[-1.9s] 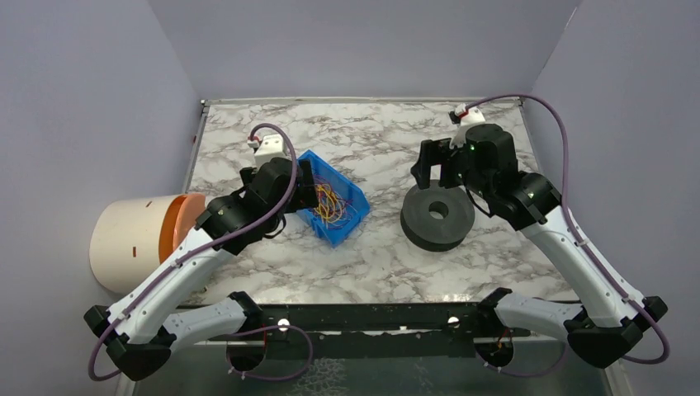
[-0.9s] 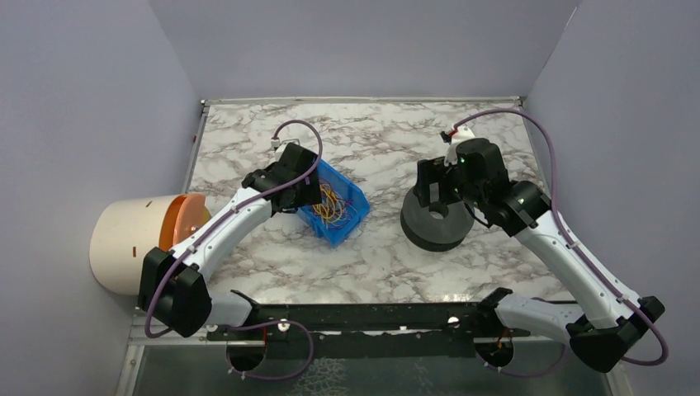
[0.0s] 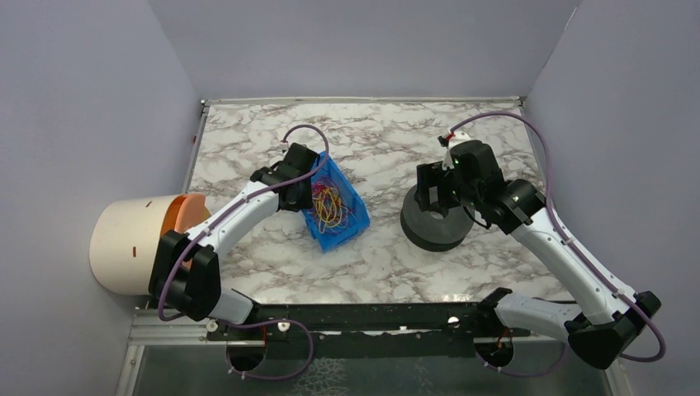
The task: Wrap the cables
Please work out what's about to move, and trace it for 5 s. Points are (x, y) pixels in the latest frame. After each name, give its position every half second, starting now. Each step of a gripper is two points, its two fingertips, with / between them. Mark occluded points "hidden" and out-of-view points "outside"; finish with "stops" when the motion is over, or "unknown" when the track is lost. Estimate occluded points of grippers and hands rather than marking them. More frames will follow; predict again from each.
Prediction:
blue plastic bin of cables: (334, 202) (332, 203) (339, 193) (363, 169) (375, 159) stops
dark grey spool: (436, 216) (436, 216) (436, 216) (436, 216) (436, 216) (436, 216) (436, 216) (436, 216) (431, 222) (414, 240) (380, 246)
thin red cable: (327, 198) (332, 199) (341, 189) (364, 166) (375, 155) stops
robot's left gripper: (297, 205)/(306, 204) (304, 198)/(307, 198) (313, 183)/(316, 183) (340, 153)/(342, 153) (349, 146)/(358, 146) (333, 155)/(350, 155) (308, 169)/(335, 172) (286, 185)/(319, 190) (281, 189)/(314, 193) (276, 193)/(309, 197) (271, 192)/(305, 193)
robot's right gripper: (416, 196)/(448, 188) (418, 194)/(449, 187) (425, 198)/(458, 194) (435, 206)/(469, 208) (445, 204)/(480, 208) (443, 205)/(468, 208) (442, 210)/(442, 210) (436, 213)/(436, 213) (427, 222)/(427, 222) (406, 240)/(406, 240) (371, 245)/(371, 245)

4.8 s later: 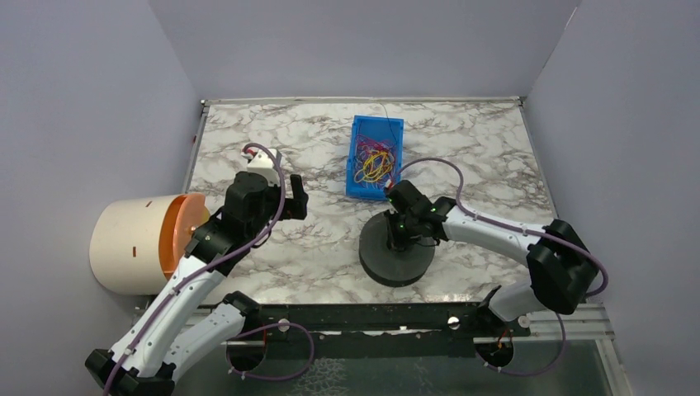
dark grey spool: (396, 248) (355, 241) (330, 232) (320, 225) stops
robot's left gripper: (272, 192)/(306, 195) (269, 195)/(303, 196) (264, 201)/(299, 199) (266, 203)/(300, 202) (292, 206)/(324, 208) (326, 217)/(356, 223) (327, 219)/(357, 224) (328, 217)/(359, 223) (331, 221)/(361, 229) (332, 223)/(358, 229) (330, 220)/(354, 226)
robot's right gripper: (388, 247)/(388, 247) (348, 239)/(348, 239) (314, 212)/(314, 212) (333, 197)/(341, 196) (388, 209)/(422, 207) (412, 219)/(447, 220) (413, 220)/(447, 221) (411, 219)/(445, 219) (407, 218)/(441, 218) stops

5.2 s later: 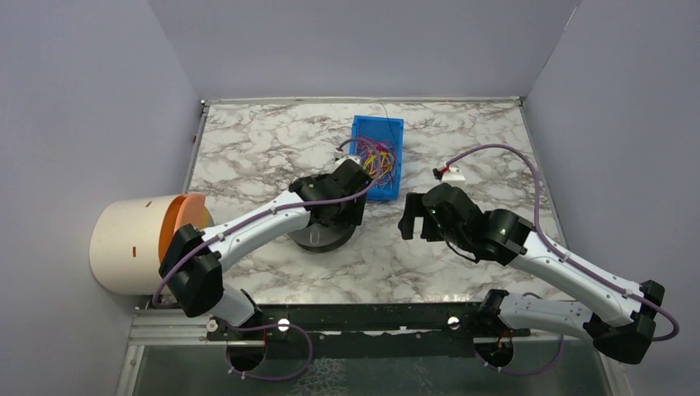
dark grey spool: (323, 217) (329, 218) (338, 220) (344, 221) (349, 222) (351, 221) (352, 216) (356, 212) (354, 210) (352, 214) (351, 218)
robot's left gripper: (331, 211)/(356, 216) (334, 209)/(360, 212) (343, 217)/(366, 219) (351, 220)/(372, 223) (349, 223)/(370, 226) (330, 208)/(360, 210) (311, 199)/(346, 200) (315, 194)/(349, 196) (331, 193)/(348, 195) (341, 198)/(342, 199) (337, 201)/(337, 201)
robot's right gripper: (400, 224)/(432, 223) (373, 232)/(401, 230) (369, 226)/(390, 227) (375, 224)/(381, 225) (380, 224)/(380, 224) (378, 216)/(378, 216) (367, 209)/(367, 209) (374, 206)/(374, 206) (372, 206)/(372, 206) (367, 210)/(367, 210) (356, 208)/(370, 208)

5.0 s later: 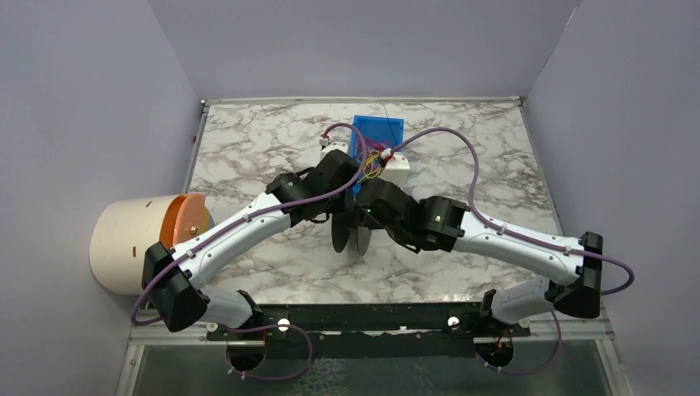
dark grey spool: (351, 218) (330, 216) (328, 211) stops
thin red cable: (375, 155) (375, 155) (375, 155) (375, 155) (375, 155) (375, 155) (375, 155) (375, 155) (375, 155) (375, 154) (380, 137)
robot's left gripper: (337, 201)/(337, 201) (321, 199)/(321, 199) (314, 194)/(314, 194) (312, 187)/(318, 189) (302, 185)/(327, 192) (291, 175)/(322, 182) (267, 196)/(300, 200) (259, 202)/(293, 205) stops
robot's right gripper: (357, 208)/(370, 208) (377, 212)/(394, 210) (387, 219)/(403, 215) (388, 222)/(404, 219) (385, 222)/(402, 219) (376, 191)/(393, 186) (363, 148)/(379, 142) (359, 144)/(373, 138) (354, 148)/(367, 140) (363, 140)/(363, 139) (372, 112)/(372, 112)

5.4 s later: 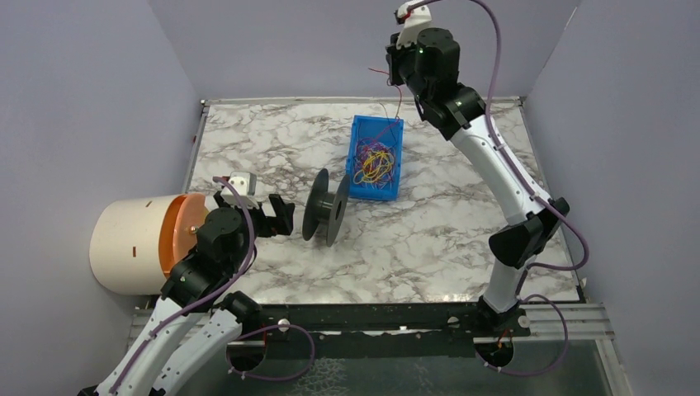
thin red cable: (387, 116) (401, 83) (462, 112) (504, 137) (471, 147) (437, 181) (410, 227) (393, 237) (384, 238) stops
robot's left gripper: (258, 201)/(292, 203) (258, 201)/(293, 203) (259, 201)/(293, 203) (261, 202)/(295, 205) (278, 183)/(311, 193) (303, 179)/(329, 198) (327, 186)/(343, 216) (350, 203)/(356, 231) (368, 229)/(371, 249) (371, 237)/(371, 237) (360, 211)/(360, 211)
robot's right gripper: (390, 55)/(390, 55) (417, 9)/(417, 9) outside outside (534, 47)/(534, 47) (459, 123)/(459, 123) (428, 189)/(428, 189) (409, 214)/(409, 214) (396, 208)/(396, 208) (397, 209)/(397, 209) (410, 220)/(409, 218)

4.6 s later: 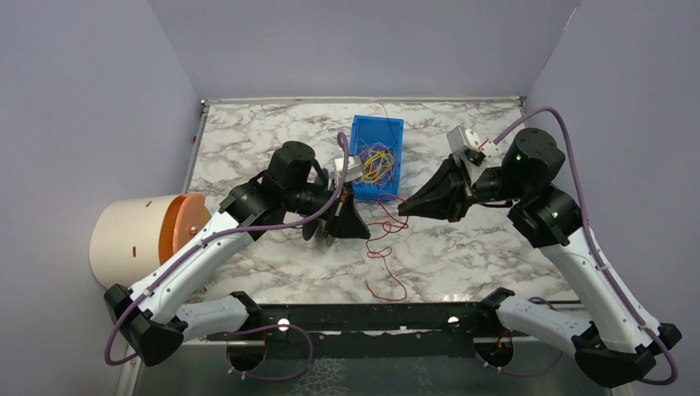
thin red cable: (385, 238) (385, 241) (371, 245) (367, 244) (366, 240) (364, 237) (370, 230) (377, 230) (378, 230) (370, 228) (368, 225)
robot's left gripper: (371, 235)/(371, 235) (357, 205)/(357, 205) (348, 189)/(348, 189) (348, 190)/(348, 190) (353, 186)/(353, 186) (350, 181)/(350, 181) (342, 178)/(342, 178) (338, 209)/(338, 209) (339, 232)/(339, 232) (333, 226)/(339, 231) (304, 206)/(329, 220)
robot's right gripper: (399, 210)/(399, 210) (411, 227)/(410, 221) (409, 243)/(410, 222) (393, 225)/(395, 212) (372, 225)/(371, 216) (356, 232)/(356, 227) (367, 224)/(367, 224) (391, 195)/(391, 195) (389, 176)/(389, 176) (369, 179)/(369, 179) (366, 173)/(366, 173)

